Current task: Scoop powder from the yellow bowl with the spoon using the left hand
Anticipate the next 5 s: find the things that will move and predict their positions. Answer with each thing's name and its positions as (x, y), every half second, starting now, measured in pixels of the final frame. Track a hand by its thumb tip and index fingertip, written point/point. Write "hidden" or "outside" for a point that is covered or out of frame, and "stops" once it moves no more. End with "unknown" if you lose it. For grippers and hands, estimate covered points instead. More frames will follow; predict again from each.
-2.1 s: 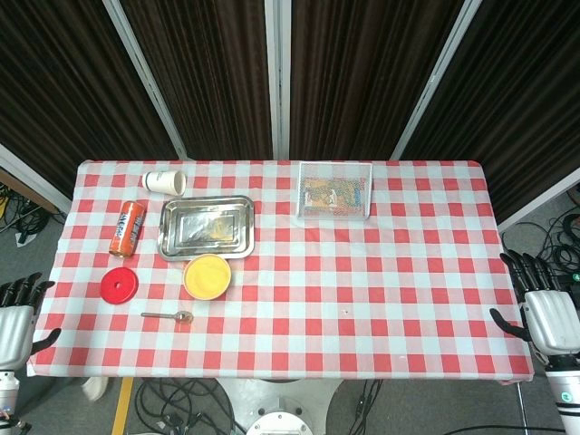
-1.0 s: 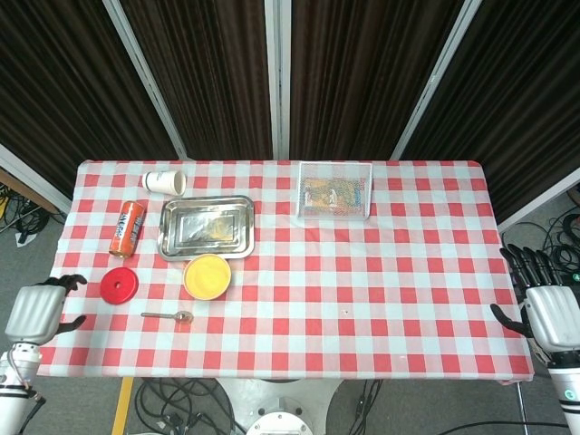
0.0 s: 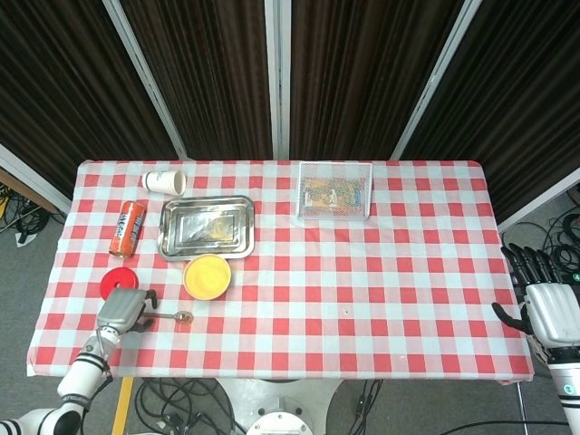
metal spoon: (168, 316) (168, 316) (166, 315) (164, 306) (176, 270) (194, 268) (195, 271) (195, 271) (196, 272) (192, 269) (188, 262)
left robot hand: (150, 322)/(155, 305) (155, 319)/(156, 310) (153, 317)/(155, 309) (150, 306)/(153, 298) (160, 268)/(164, 260) (178, 266)/(182, 258) (180, 268)/(184, 259) (181, 268)/(184, 260) (181, 268)/(185, 260) (179, 267)/(183, 258) (181, 261)/(185, 254)
right robot hand: (493, 304)/(502, 247) (494, 304)/(503, 248) (495, 305)/(504, 249) (497, 305)/(506, 249) (501, 304)/(511, 247) (503, 304)/(513, 247) (508, 303)/(520, 246) stops

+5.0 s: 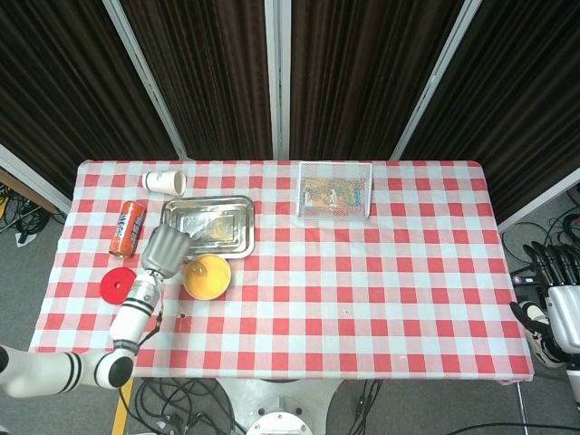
metal spoon: (188, 262) (192, 264) (197, 267) (201, 272) (197, 271) (190, 266) (189, 267) (196, 273) (195, 273) (190, 268) (190, 266)
left robot hand: (181, 261)/(185, 254) (187, 258)/(193, 250) (192, 261)/(200, 254) (195, 268)/(203, 260) (187, 267)/(194, 260) (180, 262)/(185, 256) (184, 263)/(190, 255) (191, 267)/(200, 259) (186, 269)/(193, 261) (176, 266)/(180, 258) (174, 264)/(178, 256)

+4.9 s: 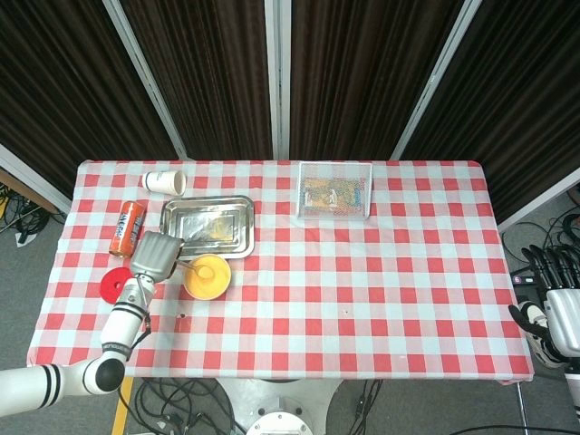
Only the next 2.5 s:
metal spoon: (190, 266) (188, 264) (193, 269) (195, 271) (200, 253) (198, 232)
left robot hand: (174, 265)/(179, 256) (172, 262)/(177, 254) (183, 266)/(194, 256) (188, 267)/(199, 257) (187, 251)/(192, 245) (180, 233)/(183, 224)

